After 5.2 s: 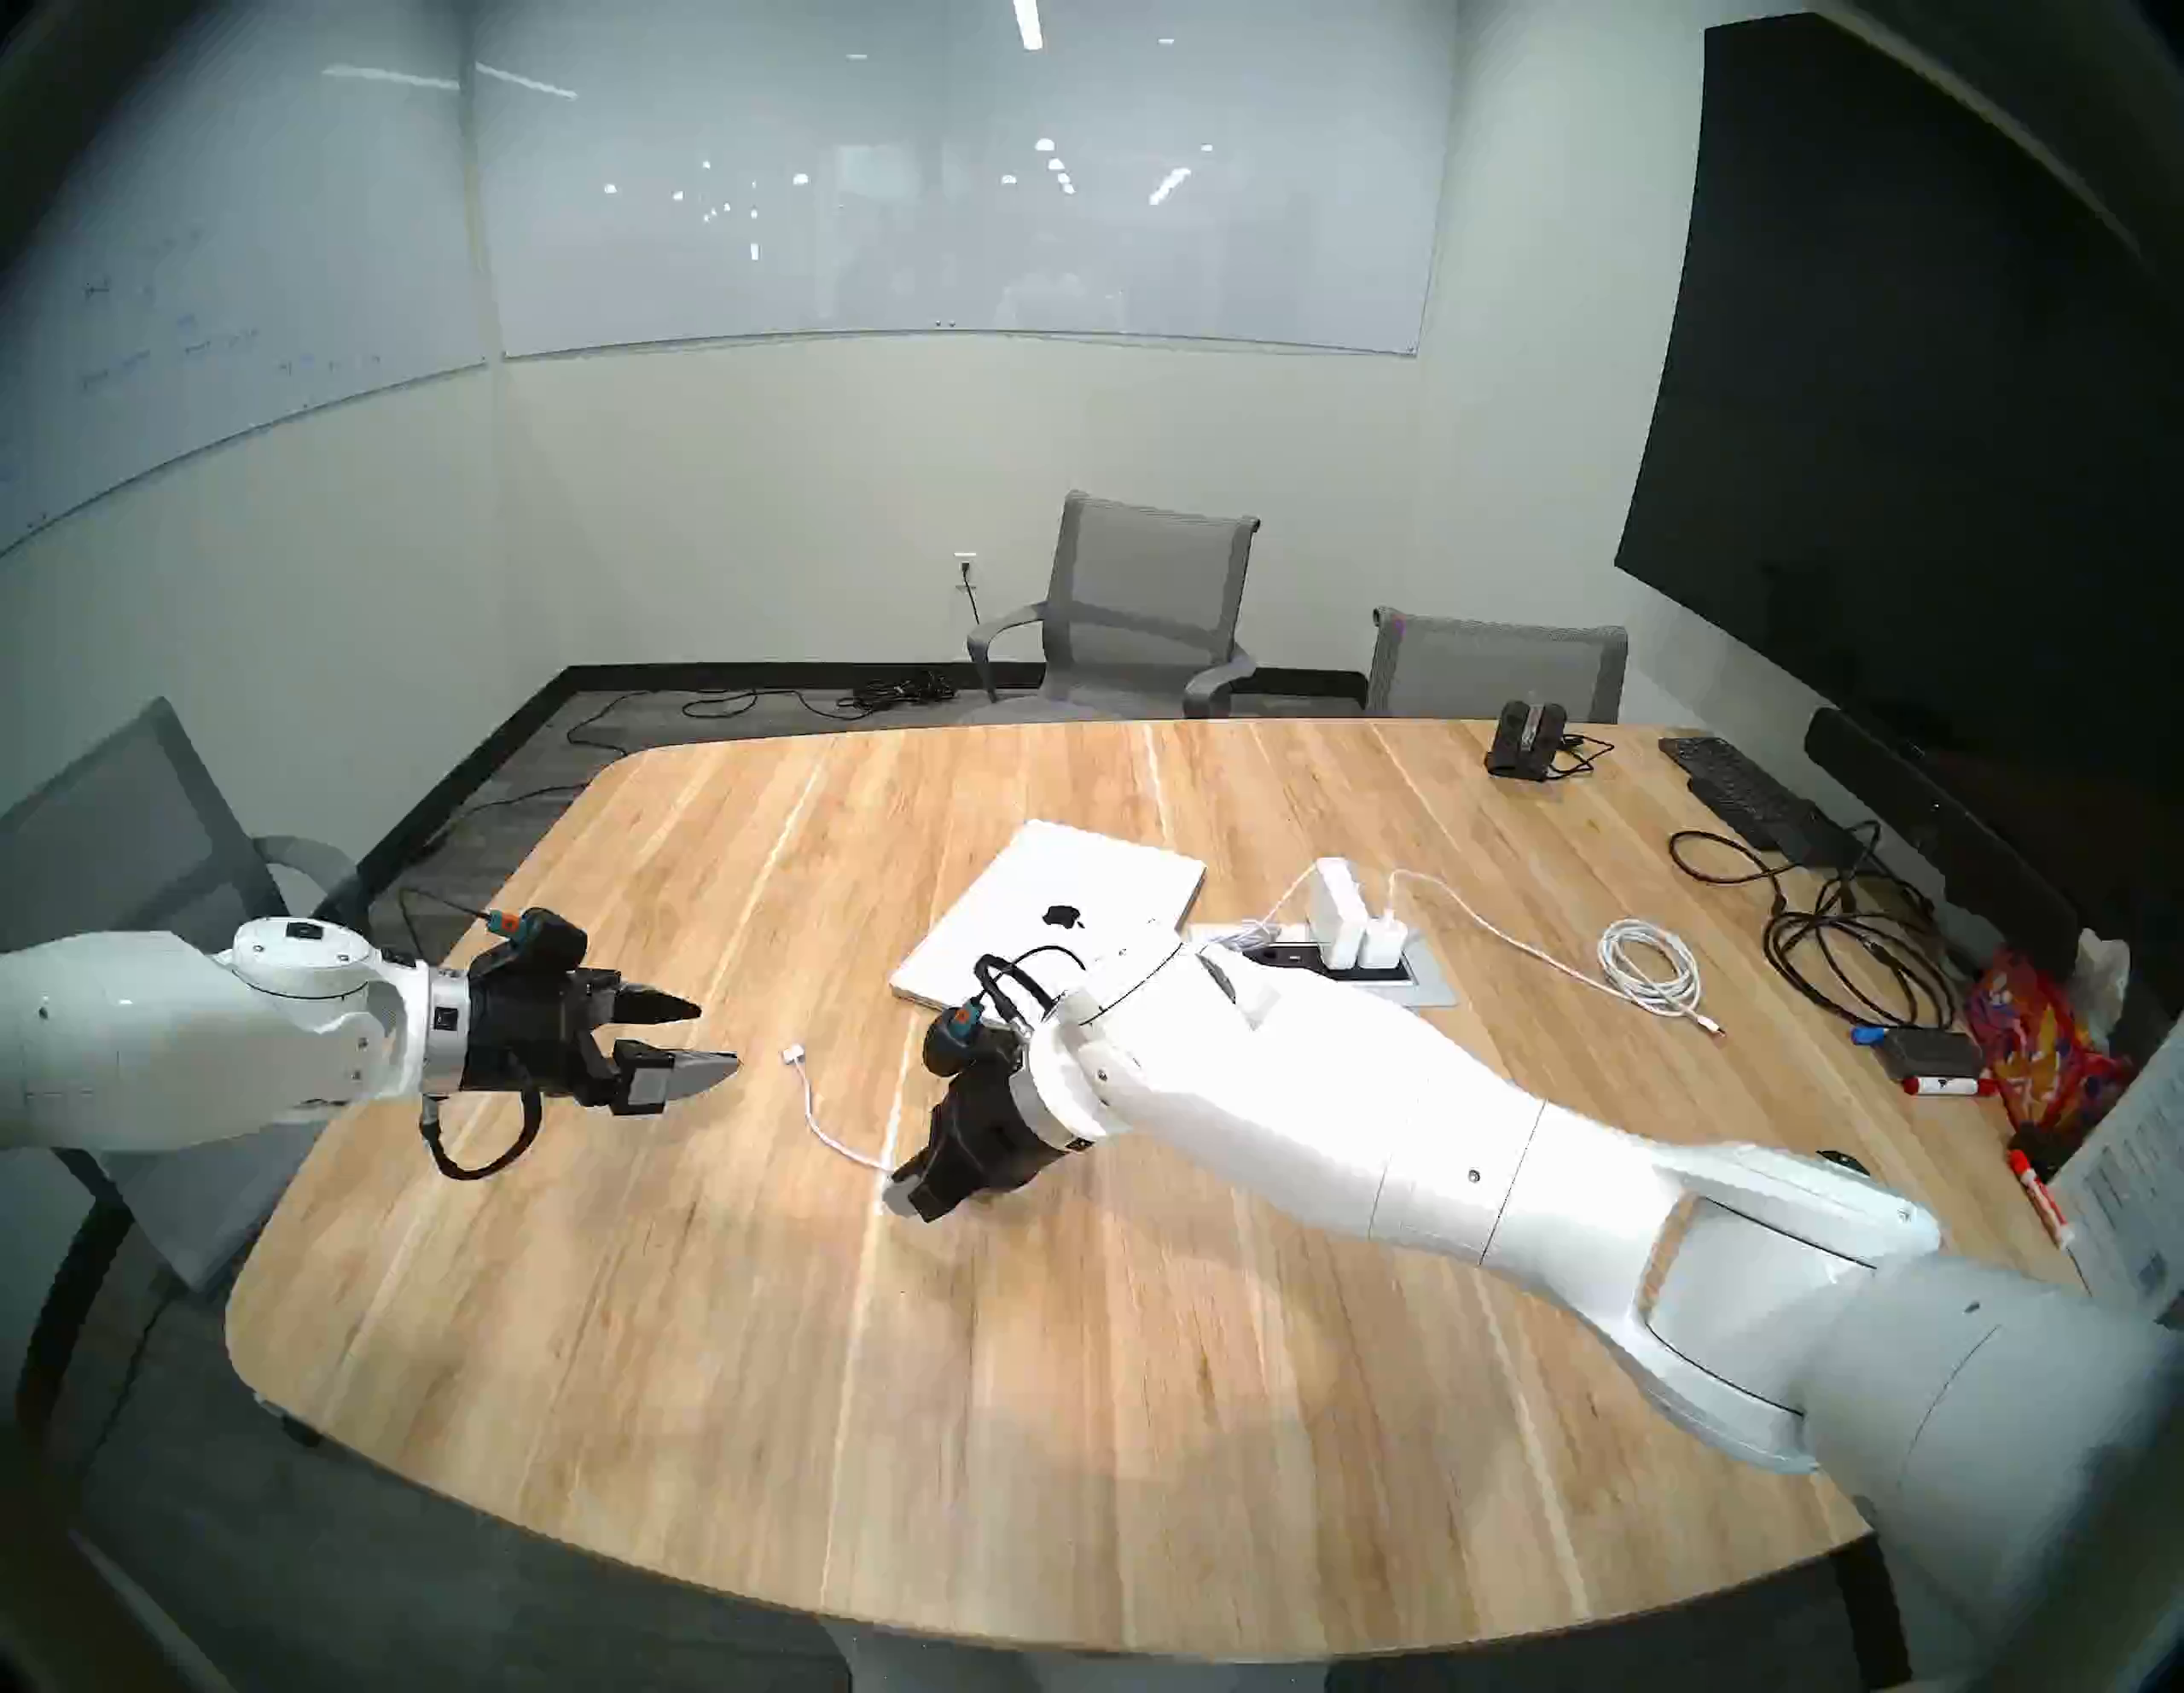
robot's right gripper: (926, 1168)/(891, 1204) (950, 1152)/(913, 1192) (947, 1145)/(913, 1183) (962, 1150)/(930, 1186) (976, 1152)/(947, 1185) (1007, 1127)/(981, 1156) (1066, 1115)/(1041, 1142) (1097, 1097)/(1039, 1160) stops

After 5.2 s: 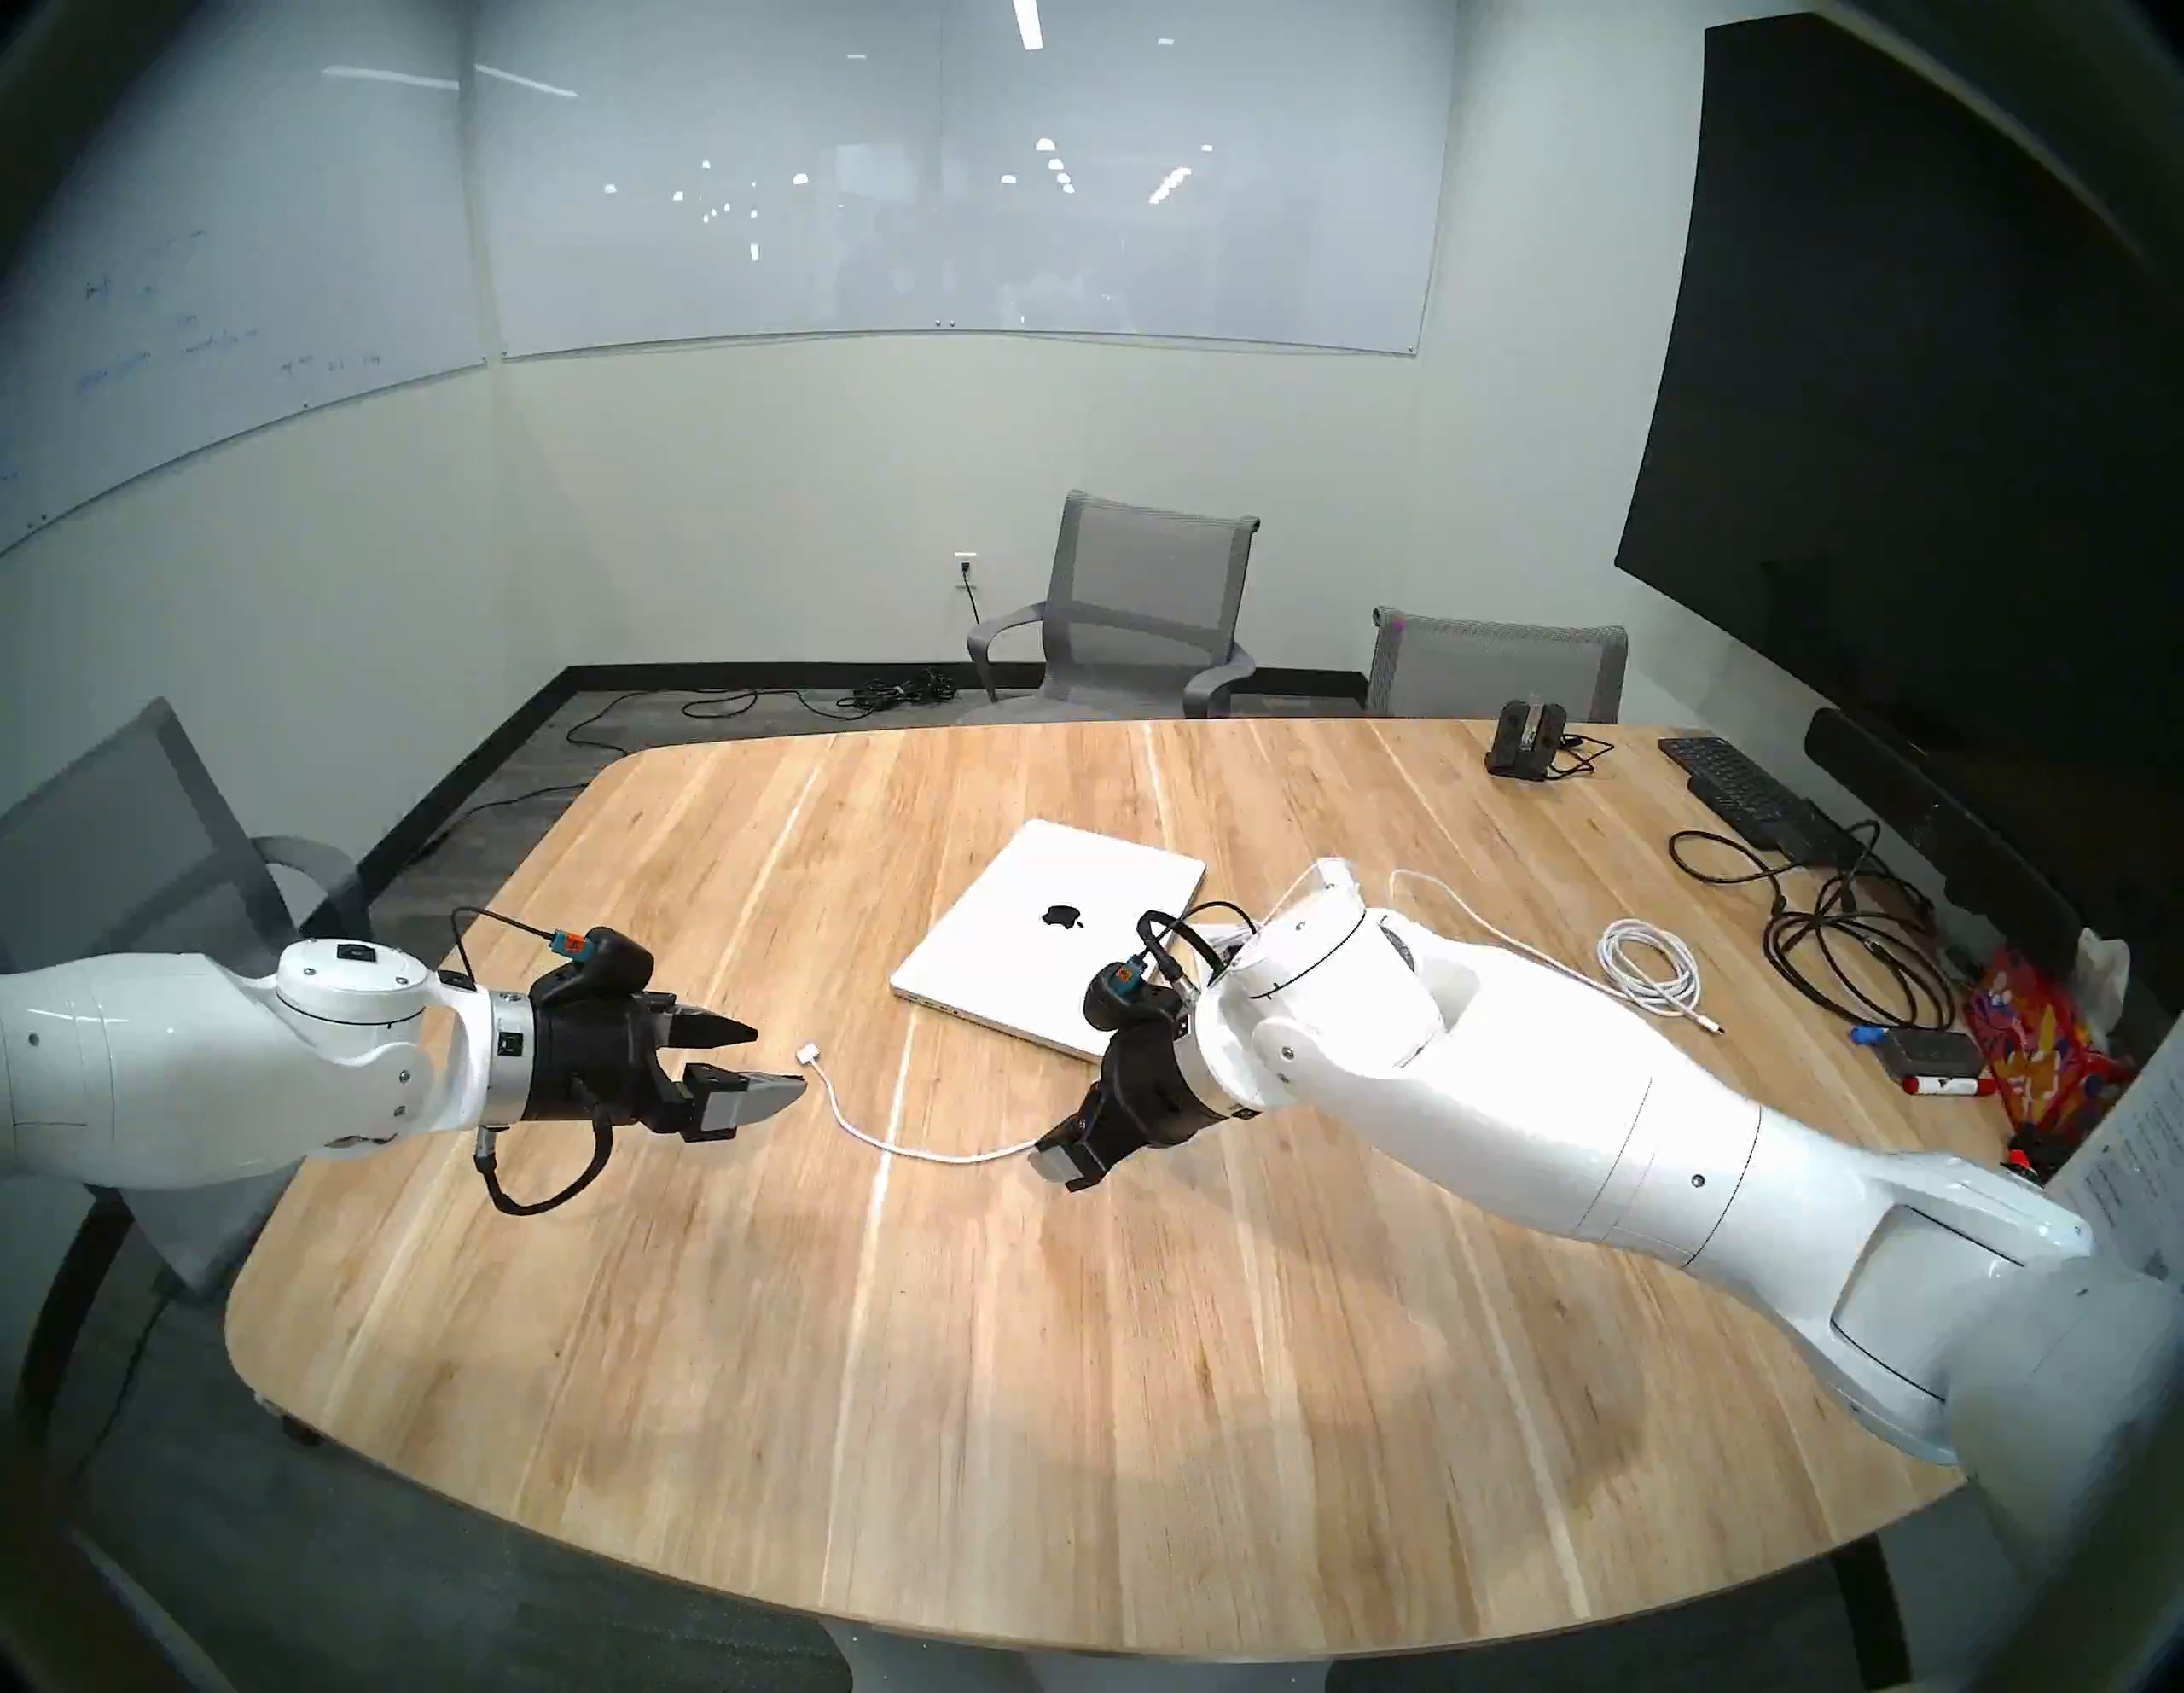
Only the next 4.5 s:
robot's left gripper: (758, 1033)/(807, 1079) (815, 1062)/(880, 1105) (859, 1087)/(938, 1122) (886, 1078)/(976, 1100) (831, 1064)/(929, 1070) (759, 1097)/(864, 1096) (772, 1089)/(873, 1084) (794, 1097)/(892, 1091) stops

